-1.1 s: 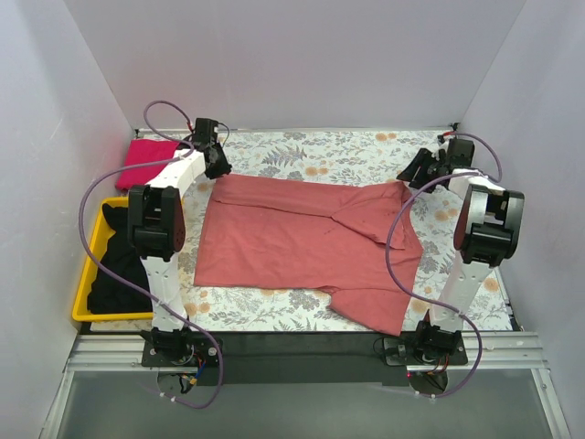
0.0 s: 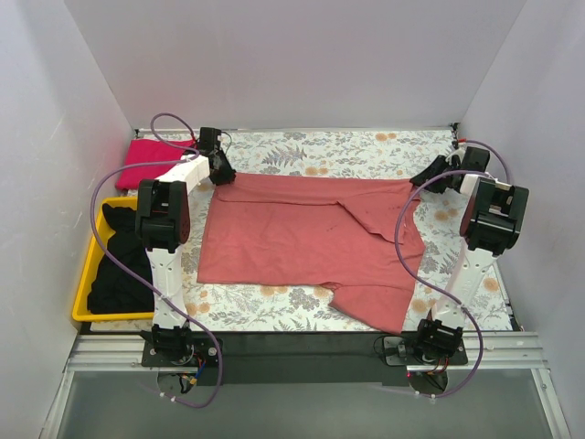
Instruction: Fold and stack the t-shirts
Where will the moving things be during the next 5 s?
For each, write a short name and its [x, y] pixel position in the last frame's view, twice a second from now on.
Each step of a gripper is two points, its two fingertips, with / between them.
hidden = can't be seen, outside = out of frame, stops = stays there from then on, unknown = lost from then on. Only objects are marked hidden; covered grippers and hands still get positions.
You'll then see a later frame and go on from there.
robot's left gripper: [227, 182]/[232, 179] [220, 183]/[231, 178] [217, 232]/[232, 228] [213, 227]/[228, 222] stops
robot's right gripper: [412, 179]/[414, 181] [392, 157]/[403, 158] [346, 218]/[357, 212] [356, 221]/[365, 213] [373, 199]/[383, 192] [356, 195]/[361, 191] [341, 220]/[345, 217] [355, 218]/[359, 215] [357, 212]/[363, 208] [359, 210]/[365, 205] [364, 205]/[371, 201]

